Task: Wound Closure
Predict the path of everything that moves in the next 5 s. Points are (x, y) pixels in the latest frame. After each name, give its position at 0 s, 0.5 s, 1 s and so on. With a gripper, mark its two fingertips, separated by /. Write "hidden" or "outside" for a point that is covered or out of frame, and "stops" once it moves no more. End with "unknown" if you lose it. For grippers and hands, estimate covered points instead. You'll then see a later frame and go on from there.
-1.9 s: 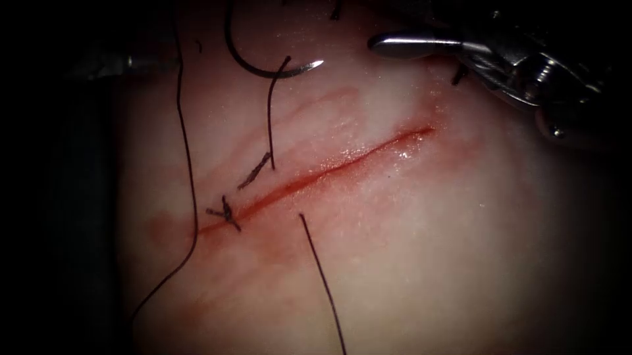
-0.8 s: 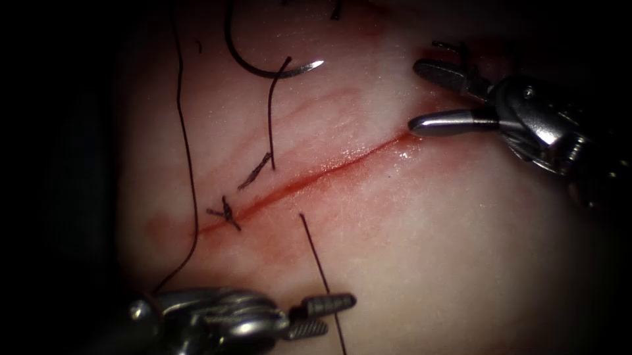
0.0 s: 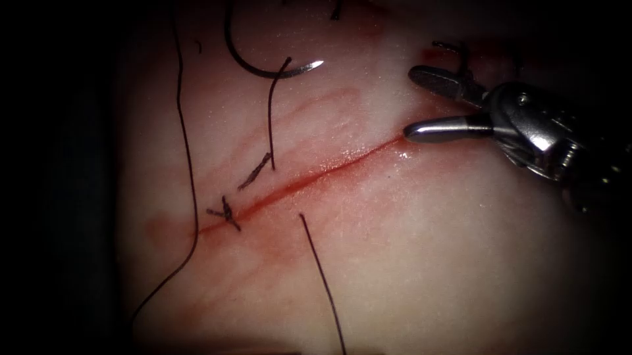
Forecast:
black suture thread: (247, 197) (251, 197) (252, 197) (251, 197) (257, 197) (268, 197) (278, 197) (277, 197) stops
left gripper: outside outside (354, 273)/(351, 281) (348, 269)/(345, 277) (356, 265)/(349, 281) (374, 261)/(360, 289) (392, 257)/(371, 298) (408, 285)/(385, 323) (404, 302)/(379, 339) (409, 315)/(394, 339) (415, 329)/(408, 339)
right gripper: (410, 73)/(404, 132) (376, 128)/(383, 198) (335, 166)/(350, 241) (283, 181)/(300, 251) (275, 176)/(289, 231) (295, 160)/(302, 193) (316, 143)/(316, 154) (315, 136)/(315, 148) stops

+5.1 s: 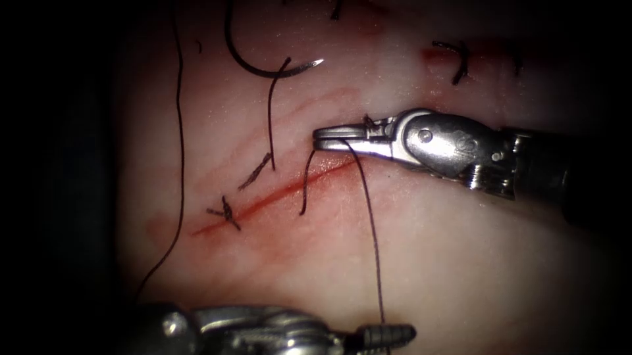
black suture thread: (273, 197) (255, 197) (226, 189) (218, 184) (217, 180) (219, 179) (228, 185) (234, 187) (233, 191) (228, 196) (228, 199)
left gripper: (416, 331)/(411, 339) (339, 307)/(335, 316) (233, 306)/(229, 314) (203, 295)/(200, 303) (197, 271)/(195, 278) (208, 218)/(206, 226) (242, 208)/(239, 216) (278, 219)/(275, 227) (280, 218)/(277, 225) (259, 184)/(257, 192) (257, 186)/(254, 194)
right gripper: (314, 133)/(314, 145) (316, 152)/(316, 163) (352, 101)/(352, 166) (282, 107)/(284, 152) (204, 135)/(208, 146) (209, 165)/(213, 176) (207, 156)/(210, 167) (189, 124)/(189, 177) (207, 136)/(211, 199) (222, 195)/(240, 243) (228, 198)/(246, 239)

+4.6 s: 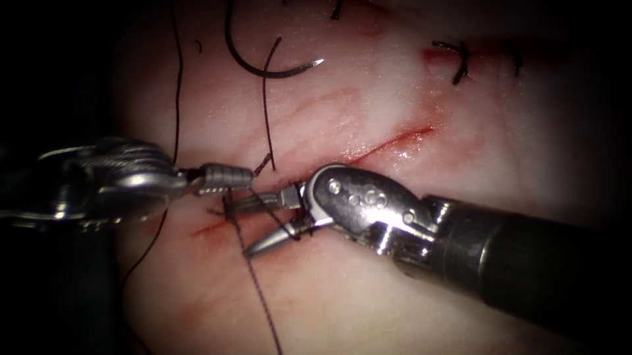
black suture thread: (227, 197) (228, 199) (229, 201) (231, 201) (233, 199) stops
left gripper: (254, 176)/(252, 184) (257, 188)/(255, 197) (261, 201)/(258, 209) (268, 211)/(265, 219) (280, 219)/(278, 227) (282, 204)/(280, 212) (284, 189)/(282, 197) (287, 177)/(285, 185) stops
right gripper: (224, 209)/(246, 253) (229, 195)/(246, 235) (233, 180)/(247, 217) (230, 162)/(240, 199) (213, 139)/(224, 180) (233, 130)/(233, 171) (253, 121)/(242, 161) (273, 115)/(252, 153) (261, 106)/(233, 140) (231, 99)/(223, 111) (231, 110)/(227, 118)

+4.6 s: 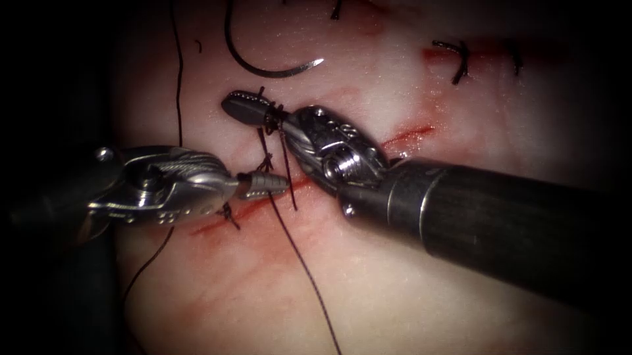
black suture thread: (237, 195) (237, 196) (236, 198) (232, 199) (237, 195) (262, 183) (268, 185) (270, 186) stops
left gripper: (289, 181)/(287, 189) (284, 180)/(282, 188) (272, 174)/(270, 181) (237, 142)/(235, 150) (222, 84)/(220, 93) (218, 1)/(216, 9) outside outside outside outside outside
right gripper: (225, 98)/(221, 105) (232, 113)/(228, 121) (243, 129)/(239, 138) (264, 156)/(260, 165) (280, 197)/(276, 207) (288, 216)/(285, 226) (289, 234)/(287, 244) (290, 244)/(289, 253) (292, 253)/(291, 263) (283, 259)/(282, 269) (276, 261)/(275, 270)

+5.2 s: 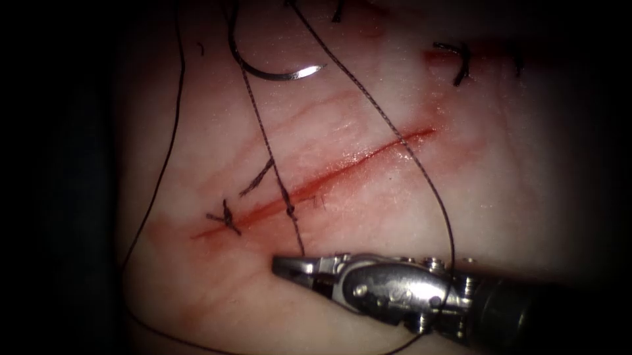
black suture thread: (272, 189) (273, 192) (271, 191) (264, 187) (252, 195) (239, 202) (245, 202) (251, 202) (255, 206) (258, 204) (251, 196)
left gripper: outside outside outside outside outside (285, 210)/(283, 225) (295, 205)/(294, 219) (304, 200)/(304, 212) (310, 194)/(310, 206) (317, 194)/(315, 206) (306, 191)/(304, 203)
right gripper: (274, 261)/(273, 270) (287, 269)/(285, 279) (282, 265)/(277, 286) (281, 232)/(267, 292) (245, 206)/(239, 241) (209, 179)/(211, 190) (239, 149)/(241, 160) (268, 118)/(270, 130) (296, 159)/(300, 171) (308, 211)/(315, 222) (340, 220)/(350, 231)

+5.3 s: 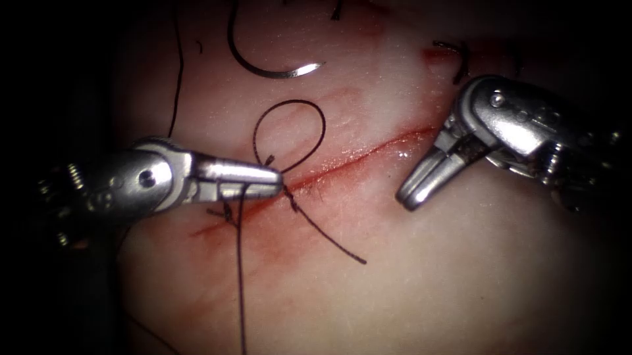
black suture thread: (240, 193) (234, 195) (232, 195) (232, 195) (235, 199) (238, 203) (241, 209) (243, 216) (245, 222) (243, 217) (247, 223)
left gripper: (282, 177)/(280, 189) (282, 152)/(283, 166) (276, 156)/(277, 170) (264, 179)/(265, 192) (272, 174)/(273, 187) (284, 162)/(285, 175) (295, 180)/(296, 193) (306, 206)/(306, 218) (317, 232)/(317, 244) (312, 237)/(311, 249) (309, 243)/(308, 255)
right gripper: (399, 197)/(409, 208) (278, 176)/(284, 187) (223, 141)/(232, 165) (210, 97)/(230, 143) (234, 132)/(250, 167) (268, 188)/(276, 203) (292, 222)/(303, 235) (315, 250)/(330, 266) (337, 278)/(357, 298) (325, 222)/(349, 267) (329, 252)/(352, 295)

